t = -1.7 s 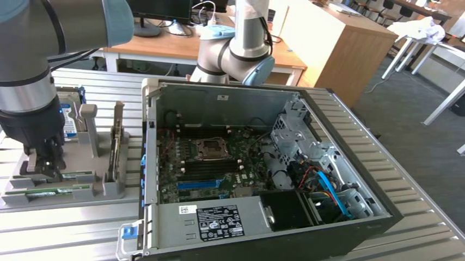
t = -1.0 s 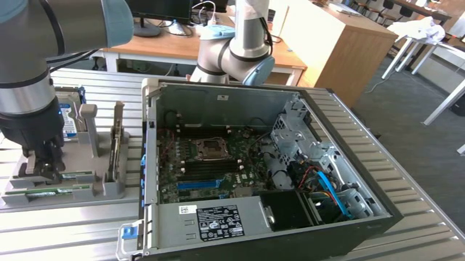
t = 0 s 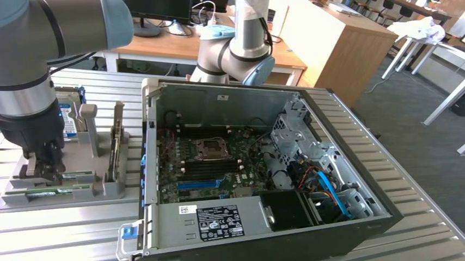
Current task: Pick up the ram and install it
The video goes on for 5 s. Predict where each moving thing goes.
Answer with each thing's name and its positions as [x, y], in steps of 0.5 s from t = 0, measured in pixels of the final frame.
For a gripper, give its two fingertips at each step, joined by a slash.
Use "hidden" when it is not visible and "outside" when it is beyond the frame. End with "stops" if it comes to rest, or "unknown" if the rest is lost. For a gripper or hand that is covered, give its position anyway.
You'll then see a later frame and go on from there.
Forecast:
gripper: [59, 173]/[55, 184] [59, 174]/[56, 186] [60, 176]/[56, 187] [60, 177]/[57, 189] [61, 179]/[58, 190] [61, 180]/[58, 192] stops

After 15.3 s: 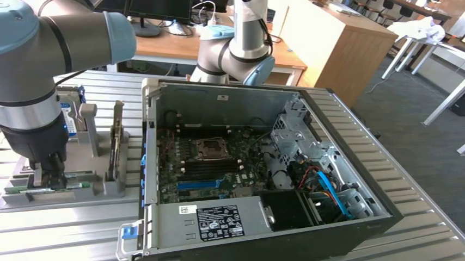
green RAM stick: [48, 189] [48, 187] [47, 185] [47, 183] [45, 180] [45, 177] [44, 175] [43, 172] [42, 170] [41, 168] [40, 165]
gripper: [60, 186]/[60, 187] [60, 184]/[60, 185] [60, 183]/[59, 183] [59, 180]/[59, 181] [58, 177]/[58, 178] [57, 174]/[57, 175] [56, 172]/[56, 173] [56, 171]/[55, 171] [55, 168]/[55, 169] [54, 166]/[54, 166] [53, 163]/[53, 164]

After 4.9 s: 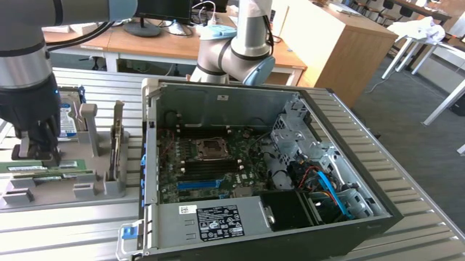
green RAM stick: [41, 166] [39, 163] [38, 159] [37, 156] [36, 154] [35, 151] [34, 148] [34, 147] [33, 143] [32, 140] [30, 136]
gripper: [53, 164]/[53, 165] [52, 161]/[52, 162] [51, 158]/[51, 158] [50, 154]/[50, 155] [49, 150]/[48, 151] [48, 148]/[48, 149] [48, 148]/[48, 149] [47, 145]/[47, 146] [46, 142]/[46, 143] [45, 138]/[44, 139] [43, 134]/[43, 135]

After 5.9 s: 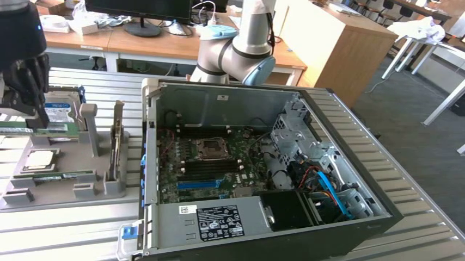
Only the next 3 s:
green RAM stick: [28, 129] [27, 125] [26, 121] [25, 118] [24, 114] stops
gripper: [41, 125]/[40, 126] [39, 120]/[39, 121] [38, 117]/[38, 118] [37, 113]/[36, 114] [36, 111]/[36, 112] stops

